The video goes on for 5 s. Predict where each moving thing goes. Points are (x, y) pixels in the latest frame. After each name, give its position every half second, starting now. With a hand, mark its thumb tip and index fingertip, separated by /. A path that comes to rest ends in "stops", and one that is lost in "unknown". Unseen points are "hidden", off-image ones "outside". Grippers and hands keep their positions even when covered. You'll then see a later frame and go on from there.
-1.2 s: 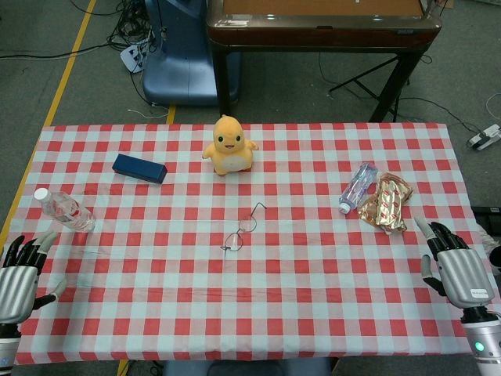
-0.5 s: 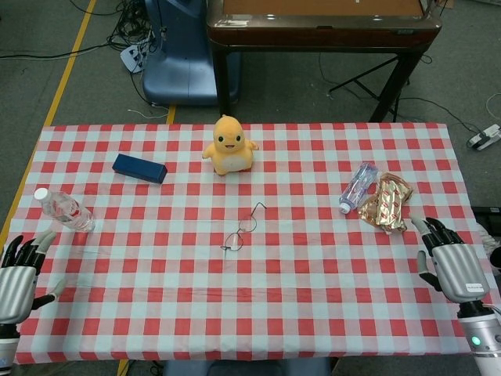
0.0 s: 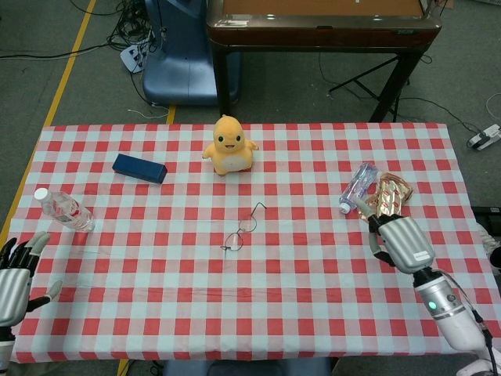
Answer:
left robot hand: (60, 282)/(49, 234) (55, 284)/(43, 236) (54, 283)/(42, 236) (49, 285)/(37, 236) (46, 286)/(34, 238) (44, 287)/(31, 240) (42, 288)/(29, 241) (41, 288)/(28, 241) (43, 286)/(30, 240) stops
right robot hand: (373, 233)/(354, 197) (323, 230)/(297, 203) (297, 223)/(273, 200) (279, 227)/(254, 205) (265, 237)/(240, 216) (257, 245)/(235, 226) (255, 247)/(233, 229) (253, 247)/(232, 228) (259, 241)/(236, 221) (263, 252)/(234, 230) (257, 268)/(225, 247)

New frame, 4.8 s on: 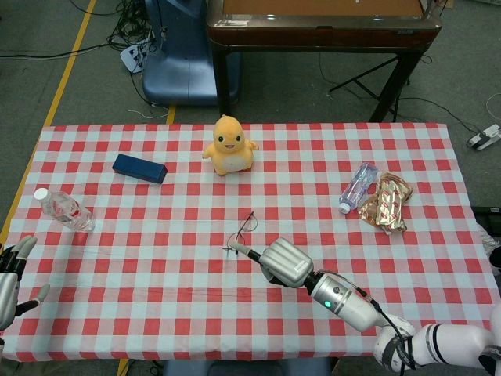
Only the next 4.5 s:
left robot hand: (48, 285)/(35, 238) (44, 287)/(31, 240) (43, 287)/(30, 240) (43, 287)/(30, 240) (41, 288)/(28, 241) (39, 288)/(26, 242) (38, 289)/(24, 243) (40, 287)/(26, 241) (46, 284)/(34, 237) (52, 280)/(41, 233)
right robot hand: (262, 266)/(229, 244) (250, 273)/(218, 253) (248, 262)/(219, 240) (254, 248)/(229, 227) (261, 240)/(240, 219) (262, 238)/(242, 218) (261, 239)/(241, 218) (268, 238)/(246, 215) (310, 235)/(289, 205) (369, 237)/(354, 201)

